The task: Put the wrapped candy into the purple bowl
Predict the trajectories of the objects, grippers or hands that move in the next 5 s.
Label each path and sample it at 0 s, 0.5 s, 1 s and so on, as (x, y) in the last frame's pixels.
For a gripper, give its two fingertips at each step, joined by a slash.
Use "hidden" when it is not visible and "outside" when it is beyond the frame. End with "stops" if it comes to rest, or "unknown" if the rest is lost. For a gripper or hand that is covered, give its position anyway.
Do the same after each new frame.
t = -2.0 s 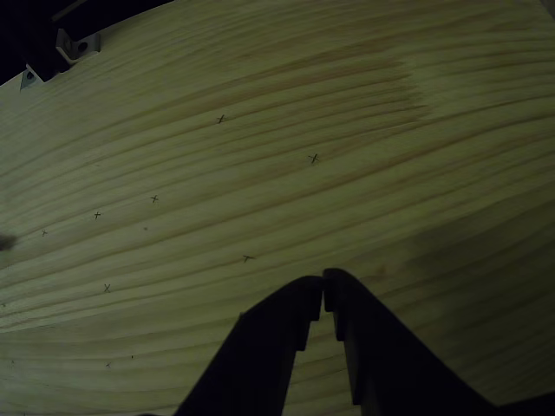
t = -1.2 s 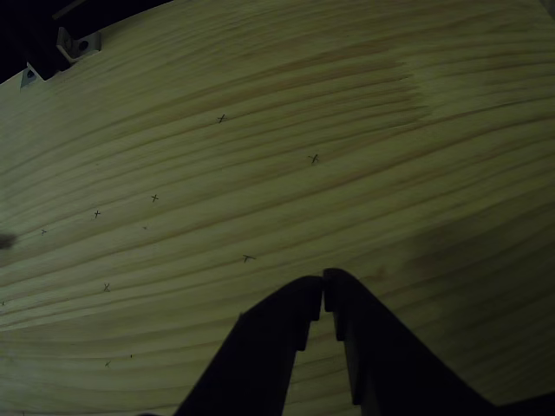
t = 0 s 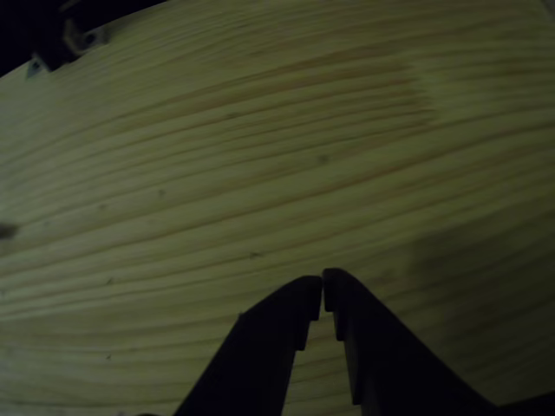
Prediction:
White Rabbit wrapped candy: hidden hidden (20, 77) (130, 85) (215, 158) (275, 193) (267, 223) (249, 243) (260, 249) (285, 243) (293, 242)
black robot gripper: (320, 278)/(325, 271) (320, 278)/(325, 271) (317, 277)/(325, 271) (320, 278)/(325, 271) (318, 277)/(325, 271) (250, 274)/(325, 271) (204, 273)/(325, 271) (192, 273)/(325, 270) (222, 272)/(325, 270) (267, 272)/(325, 271) (273, 273)/(326, 271)

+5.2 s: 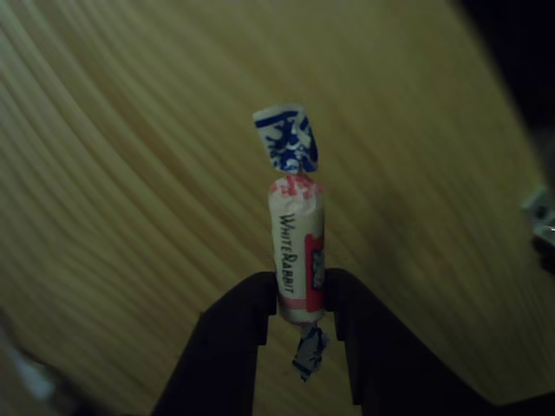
White Rabbit wrapped candy: (296, 241) (296, 241) (296, 241) (296, 240) (295, 237) (292, 227) hidden hidden hidden hidden hidden
black robot gripper: (275, 273)/(326, 271) (275, 273)/(326, 271) (275, 273)/(326, 271) (275, 273)/(326, 271) (272, 273)/(326, 271) (268, 273)/(326, 271) (290, 275)/(326, 271) (311, 277)/(325, 271) (320, 278)/(325, 271) stops

